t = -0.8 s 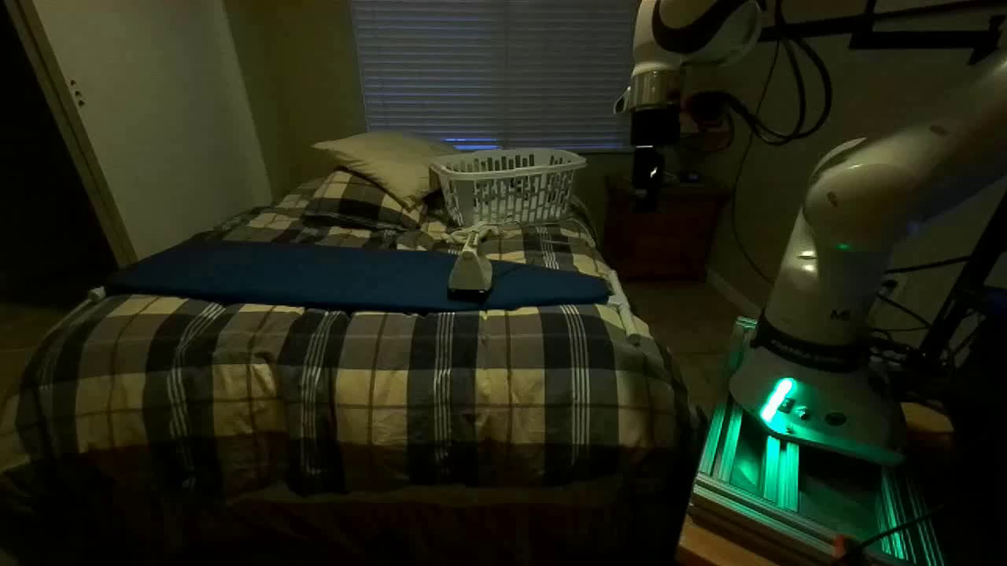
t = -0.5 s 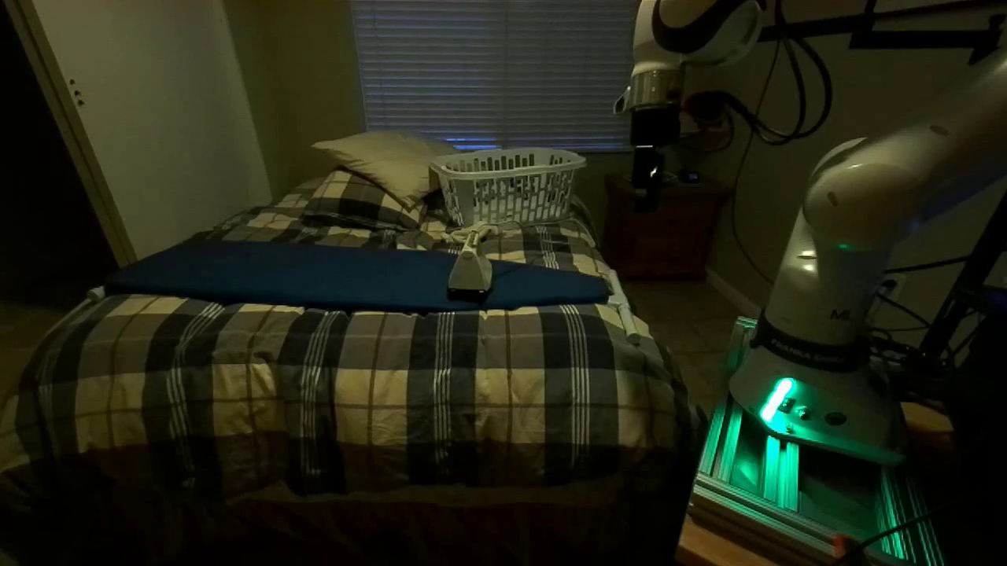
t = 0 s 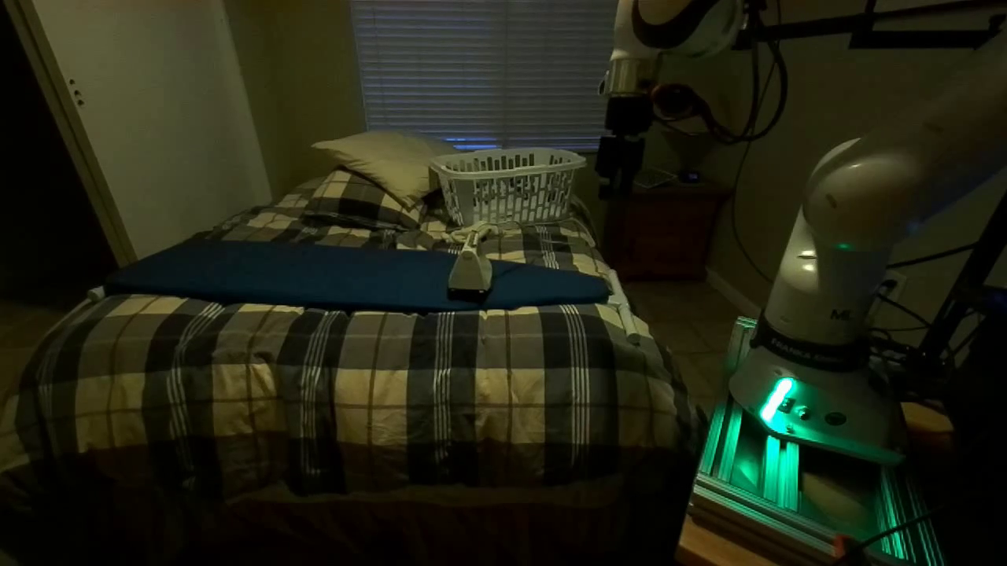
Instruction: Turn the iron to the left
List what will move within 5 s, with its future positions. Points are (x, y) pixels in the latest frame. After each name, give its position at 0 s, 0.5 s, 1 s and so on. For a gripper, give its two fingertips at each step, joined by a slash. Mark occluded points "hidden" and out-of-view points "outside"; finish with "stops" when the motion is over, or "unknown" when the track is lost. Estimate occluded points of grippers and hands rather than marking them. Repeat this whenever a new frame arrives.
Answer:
gripper: (626, 196)/(608, 200) (572, 176)/(539, 181) (532, 177)/(495, 181) (523, 183)/(487, 186) (514, 185)/(478, 187) (493, 202)/(458, 203) (488, 220)/(456, 223) (499, 226)/(468, 232) (494, 230)/(462, 236) (484, 223)/(453, 228) (481, 230)/(452, 235)

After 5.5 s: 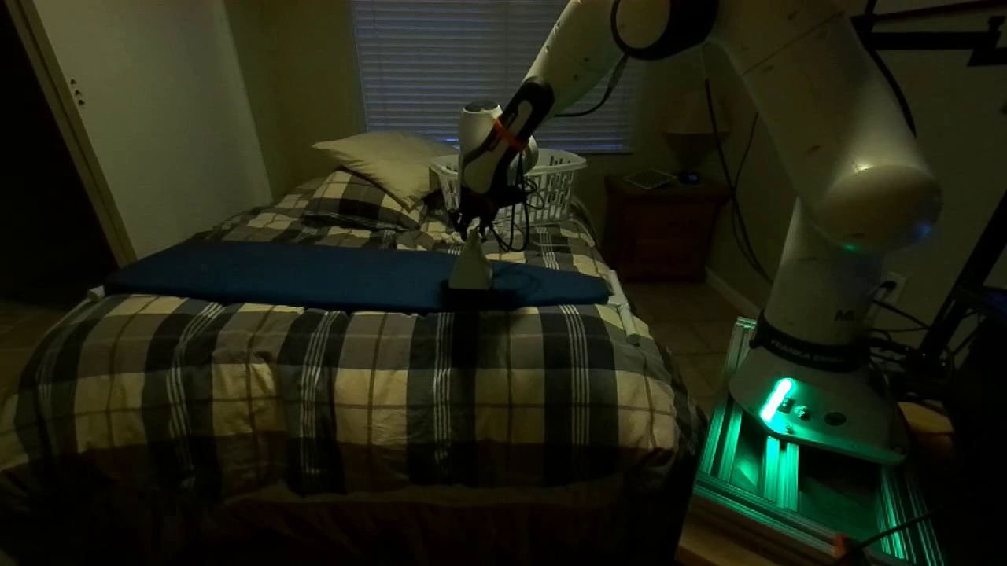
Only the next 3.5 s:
gripper: (481, 232)/(464, 238) (471, 231)/(462, 236) (455, 231)/(448, 237) (452, 233)/(448, 241) (458, 233)/(455, 241) (464, 212)/(458, 227) (477, 176)/(468, 192) (485, 158)/(476, 173)

